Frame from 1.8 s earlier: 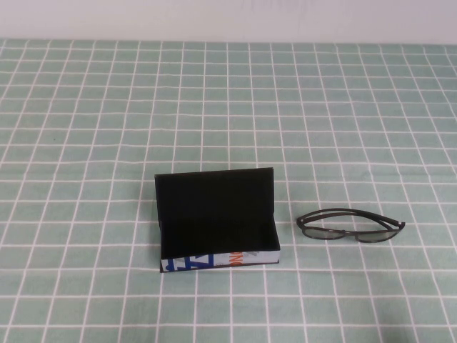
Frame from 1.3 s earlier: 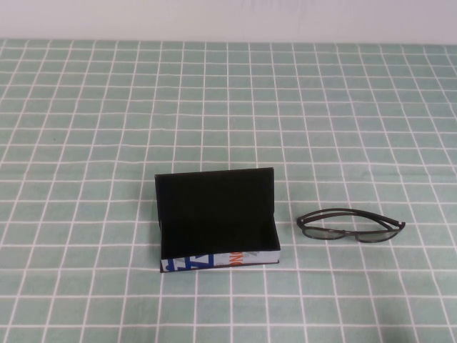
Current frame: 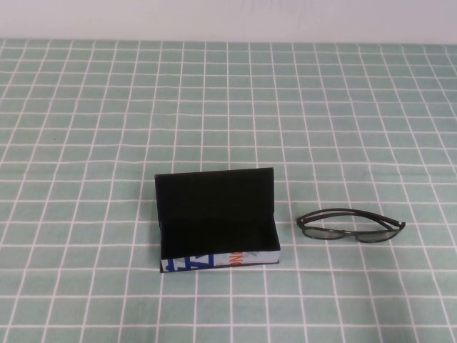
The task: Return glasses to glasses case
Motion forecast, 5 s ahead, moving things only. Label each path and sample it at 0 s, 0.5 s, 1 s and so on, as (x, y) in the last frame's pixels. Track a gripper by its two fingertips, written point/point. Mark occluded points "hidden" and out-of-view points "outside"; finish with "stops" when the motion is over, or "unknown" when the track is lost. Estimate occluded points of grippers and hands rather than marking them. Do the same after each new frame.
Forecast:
black-framed glasses: (351, 226) (351, 226) (351, 226) (351, 226) (351, 226) (351, 226) (351, 226) (351, 226) (351, 226) (353, 230) (357, 235)
robot's right gripper: outside outside outside outside (389, 123)/(389, 123) (345, 175)/(345, 175) (336, 209)/(339, 172) (338, 227)/(344, 191) (353, 225)/(360, 190) (344, 230)/(351, 197) (359, 249)/(361, 214)

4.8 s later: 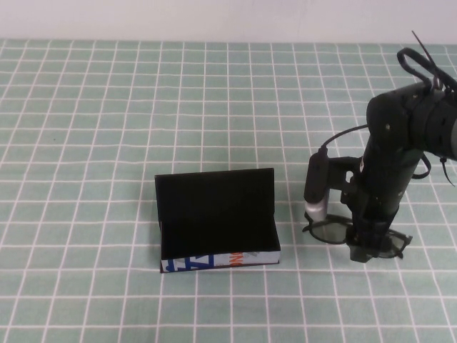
black-framed glasses: (357, 237) (356, 234) (338, 226) (320, 219) (302, 212) (251, 196) (238, 200) (233, 211) (228, 228) (225, 240) (227, 244)
black glasses case with printed front: (217, 220) (217, 220) (217, 220) (217, 220) (217, 220) (217, 220) (217, 220) (219, 221) (223, 224) stops
robot's right gripper: (358, 255)/(360, 221) (358, 246)/(361, 214) (362, 233)/(363, 227) (372, 213)/(372, 212) (307, 215)/(307, 214) (253, 198)/(254, 197) (246, 199)/(247, 197) (245, 217)/(245, 216) (241, 237)/(241, 236) (232, 234)/(232, 233) (230, 238)/(229, 230)

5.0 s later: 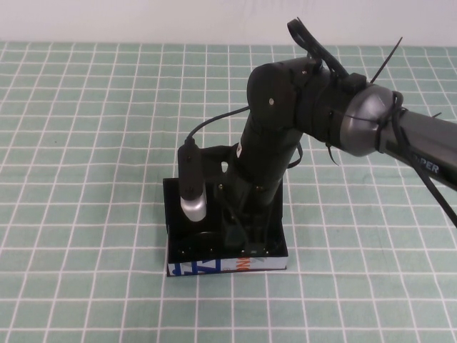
robot's left gripper: outside outside outside outside outside outside outside (31, 223)/(31, 223) (124, 243)/(124, 243) (179, 258)/(179, 258) (205, 286)/(205, 286)
robot's right gripper: (230, 238)/(229, 230) (215, 242)/(215, 234) (216, 243)/(216, 237) (213, 246)/(214, 240) (208, 236)/(209, 230) (225, 194)/(225, 194) (258, 98)/(258, 97) (267, 91)/(267, 90) (250, 119)/(250, 119) (239, 136)/(240, 136) (238, 127)/(238, 127)

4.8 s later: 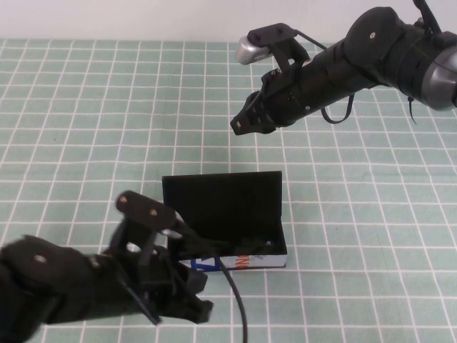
black glasses case with printed front: (224, 222) (224, 222) (224, 222) (224, 224) (224, 226) (223, 232) (223, 238) stops
robot's left gripper: (201, 280)/(201, 280) (213, 269)/(213, 269) (202, 271)/(202, 271) (196, 267)/(196, 267) (195, 266)/(195, 266) (195, 266)/(195, 266) (198, 269)/(198, 269) (228, 245)/(228, 245) (186, 139)/(186, 139) (197, 195)/(197, 195) (202, 210)/(202, 210)
robot's right gripper: (238, 127)/(238, 127) (237, 138)/(237, 138) (237, 153)/(237, 153) (233, 171)/(233, 170) (222, 186)/(222, 186) (201, 218)/(201, 218) (204, 228)/(204, 228) (201, 113)/(201, 113) outside outside outside

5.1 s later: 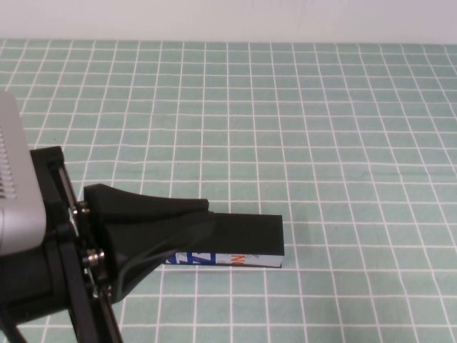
robot's left gripper: (202, 210)/(202, 210) (202, 210)/(202, 210) (192, 202)/(192, 202) (45, 200)/(45, 200) outside outside stops

